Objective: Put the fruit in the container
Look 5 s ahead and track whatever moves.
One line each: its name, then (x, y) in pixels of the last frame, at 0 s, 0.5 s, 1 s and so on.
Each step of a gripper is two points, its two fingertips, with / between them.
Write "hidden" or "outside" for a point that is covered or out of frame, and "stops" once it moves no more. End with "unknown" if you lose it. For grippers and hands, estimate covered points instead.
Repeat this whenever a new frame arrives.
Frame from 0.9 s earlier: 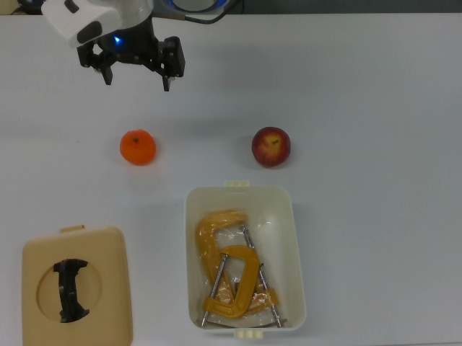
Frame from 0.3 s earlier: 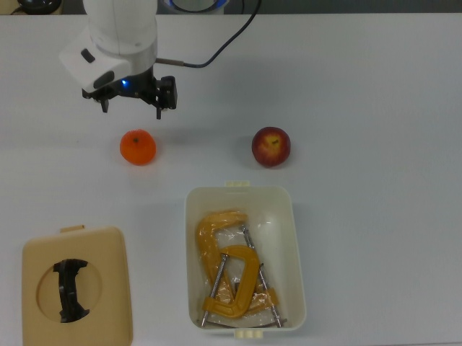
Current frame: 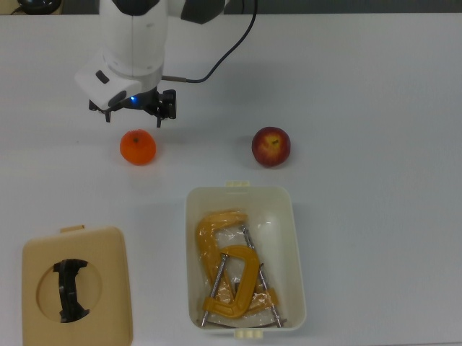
orange: (138, 147) (138, 147) (139, 147) (132, 148) (145, 141) (211, 181) (211, 215) (211, 231) stops
gripper: (112, 119)/(158, 124) (122, 138)/(164, 144) (122, 142)/(162, 147) (118, 143)/(153, 149) (130, 130)/(168, 141) (198, 169)/(235, 184) (203, 187)/(245, 209) (231, 153)/(279, 167) (266, 130)/(310, 137) (261, 133)/(302, 138) (252, 142)/(291, 147)

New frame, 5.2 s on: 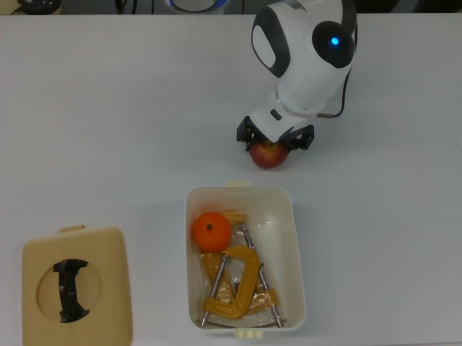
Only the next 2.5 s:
red apple: (269, 149) (267, 153) (244, 188) (247, 256) (269, 304) (269, 304)
gripper: (251, 149)/(286, 153) (254, 146)/(296, 153) (221, 179)/(263, 194) (213, 192)/(256, 214) (194, 162)/(240, 176) (134, 98)/(185, 103)

